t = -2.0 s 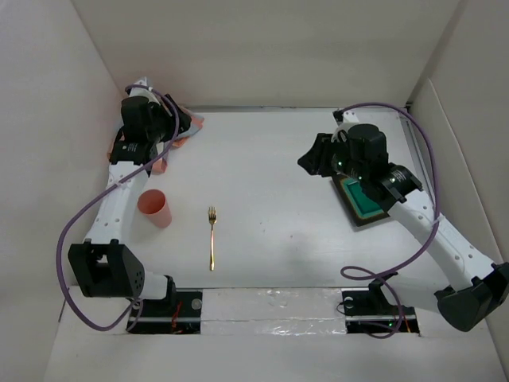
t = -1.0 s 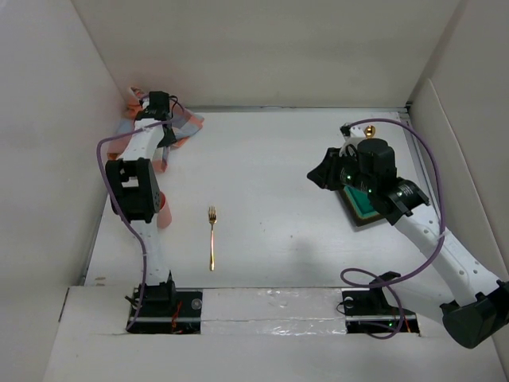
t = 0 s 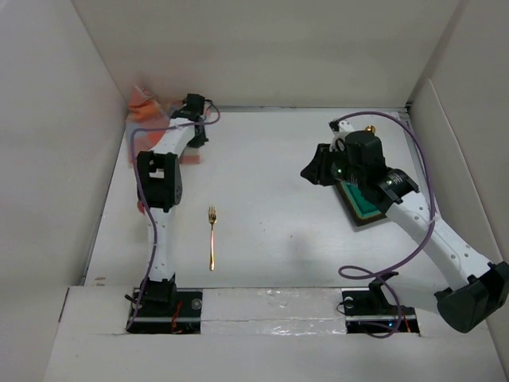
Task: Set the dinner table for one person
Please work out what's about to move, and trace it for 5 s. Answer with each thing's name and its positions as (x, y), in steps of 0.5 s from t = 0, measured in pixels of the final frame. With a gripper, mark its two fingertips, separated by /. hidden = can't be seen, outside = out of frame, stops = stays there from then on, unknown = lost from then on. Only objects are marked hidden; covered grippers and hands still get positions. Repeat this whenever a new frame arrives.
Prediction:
plaid cloth placemat: (163, 129) (202, 137) (241, 149) (241, 149) (241, 149) (240, 150) (241, 153) (241, 154) (241, 150) (258, 129) (263, 148)
robot's left gripper: (197, 147)/(199, 147) (268, 136)/(277, 136) (258, 133)/(268, 134) (263, 139)/(271, 139) (264, 143)/(270, 144) (262, 144)/(264, 144) (251, 121)/(254, 121) (241, 139)/(244, 139) (225, 124)/(228, 124) (154, 54)/(157, 53) (185, 77)/(187, 76)
robot's right gripper: (300, 173)/(305, 172) (300, 168)/(300, 168) (305, 169)/(305, 169) (306, 173)/(306, 173) (306, 175)/(306, 175) (299, 171)/(308, 173) (301, 165)/(311, 170) (299, 165)/(305, 169) (301, 161)/(301, 161) (355, 79)/(355, 79) (345, 87)/(345, 87)

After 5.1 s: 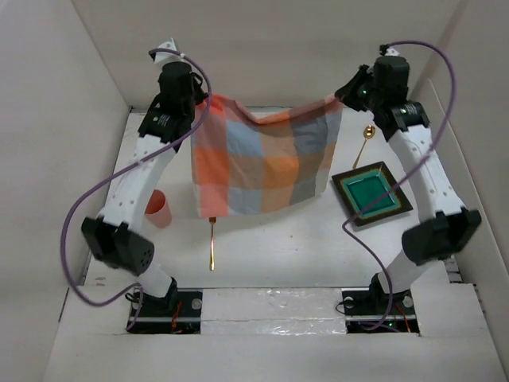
plaid cloth placemat: (262, 158) (264, 103) (264, 132) (267, 156) (267, 166) (267, 175) (268, 179) stops
square green plate: (371, 193) (371, 193) (371, 193) (371, 193) (371, 193) (371, 193) (371, 193) (371, 193) (371, 193) (369, 187) (347, 175)
robot's left gripper: (191, 84)/(194, 83) (179, 74)/(181, 72) (201, 168)/(203, 167) (201, 180)/(202, 179) (197, 197)/(199, 196) (197, 214)/(199, 213) (194, 205)/(200, 201) (206, 156)/(211, 154) (226, 169)/(232, 168) stops
robot's right gripper: (337, 91)/(337, 91) (341, 65)/(341, 65) (324, 160)/(324, 160) (330, 186)/(330, 186) (332, 201)/(332, 201) (336, 210)/(336, 210) (334, 206)/(344, 211) (380, 193)/(380, 193) (388, 201)/(391, 217) (380, 204)/(381, 212) (394, 201)/(394, 202)

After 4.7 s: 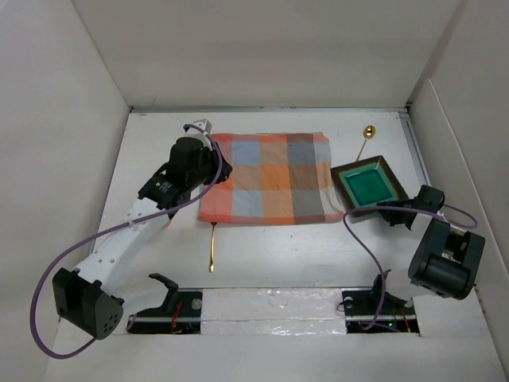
square green plate: (369, 186) (329, 165) (288, 144) (261, 160) (261, 171) (263, 179) stops
gold fork: (212, 240) (212, 240) (212, 240) (212, 240) (212, 240) (212, 240) (212, 240) (212, 240) (212, 240) (216, 244) (226, 257)
robot's left gripper: (225, 168)/(231, 167) (225, 163)/(232, 162) (221, 146)/(228, 145) (218, 143)/(225, 142) (217, 146)/(224, 145) (217, 147)/(225, 146) (218, 149)/(225, 148) (211, 117)/(219, 115) (188, 93)/(197, 91) (192, 121)/(201, 119) (189, 125)/(199, 124)
robot's right gripper: (380, 205)/(380, 208) (406, 179)/(406, 180) (323, 133)/(324, 133) (284, 159)/(284, 159) (283, 167)/(283, 167) (286, 177)/(286, 177) (288, 177)/(294, 181) (281, 163)/(281, 163) (216, 227)/(225, 224) (210, 235)/(217, 232) (223, 242)/(223, 242)

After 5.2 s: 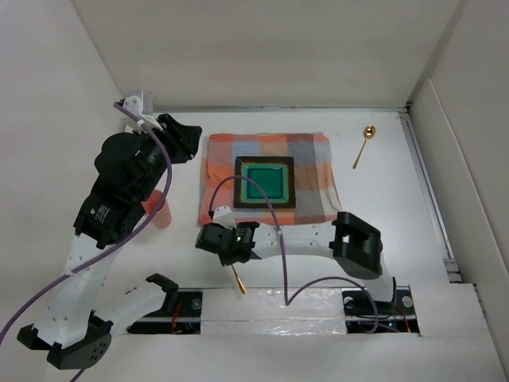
gold fork: (231, 263) (221, 202) (221, 185) stops
gold spoon: (363, 146) (363, 146) (363, 146) (363, 146) (363, 146) (363, 146) (363, 145) (363, 145) (363, 151) (363, 167) (335, 170)
robot's left gripper: (190, 128)/(199, 127) (197, 128)/(206, 127) (207, 137)/(216, 136) (210, 141)/(219, 140) (198, 130)/(203, 130) (195, 151)/(201, 150) (206, 152)/(213, 151) (204, 147)/(212, 146) (192, 136)/(200, 136) (194, 137)/(202, 136) (204, 139)/(212, 139)
robot's right gripper: (229, 253)/(229, 253) (216, 188)/(216, 188) (221, 177)/(221, 177) (219, 183)/(222, 183) (246, 148)/(246, 148) (356, 136)/(362, 139) (360, 146)/(368, 149) (359, 145)/(365, 148) (364, 152)/(364, 152) (365, 172)/(365, 172) (356, 167)/(356, 167)

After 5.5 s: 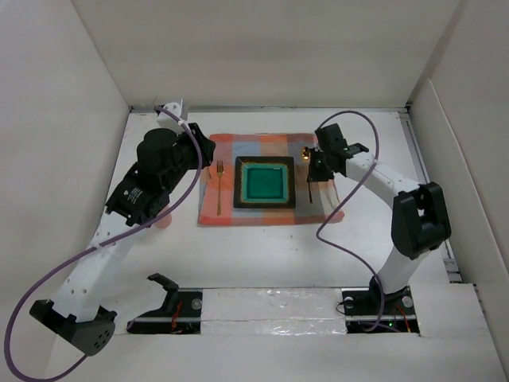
gold spoon: (308, 174) (304, 183) (306, 184) (310, 184) stops
pink cup: (155, 208) (155, 208) (155, 208) (155, 208) (155, 208) (155, 208) (155, 208) (162, 206) (224, 113) (316, 123) (317, 133)
robot's left gripper: (206, 143)/(214, 142) (205, 145)/(213, 145) (205, 146)/(212, 146) (206, 148)/(213, 147) (203, 139)/(213, 138) (156, 97)/(166, 93) (147, 134)/(156, 130) (151, 150)/(160, 148) (168, 143)/(178, 140) (207, 138)/(216, 136) (214, 136)/(223, 135)
robot's right gripper: (309, 180)/(309, 180) (304, 187)/(304, 187) (309, 187)/(309, 187) (313, 190)/(313, 190) (307, 170)/(308, 170) (202, 154)/(202, 154) (154, 201)/(173, 196) (172, 203)/(172, 203) (236, 110)/(236, 110) (330, 124)/(331, 124) (330, 130)/(331, 130)

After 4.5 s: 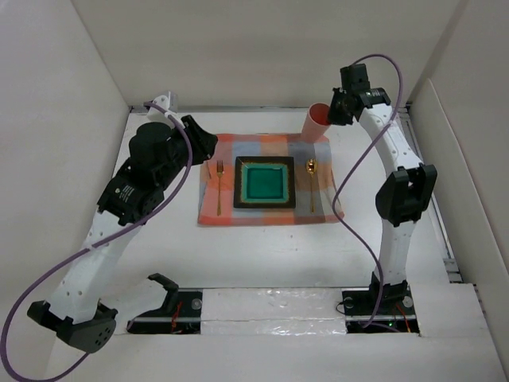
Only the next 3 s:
pink cup: (316, 123) (317, 133) stops
robot's left gripper: (206, 138)/(215, 136) (214, 137)/(223, 135) (218, 136)/(227, 134) (220, 136)/(229, 135) (220, 129)/(231, 127) (191, 89)/(213, 83) (162, 145)/(185, 136)
robot's right gripper: (330, 121)/(330, 122) (330, 131)/(331, 131) (330, 130)/(331, 130) (325, 127)/(332, 129) (327, 98)/(342, 104) (420, 79)/(435, 95) (398, 123)/(416, 145)

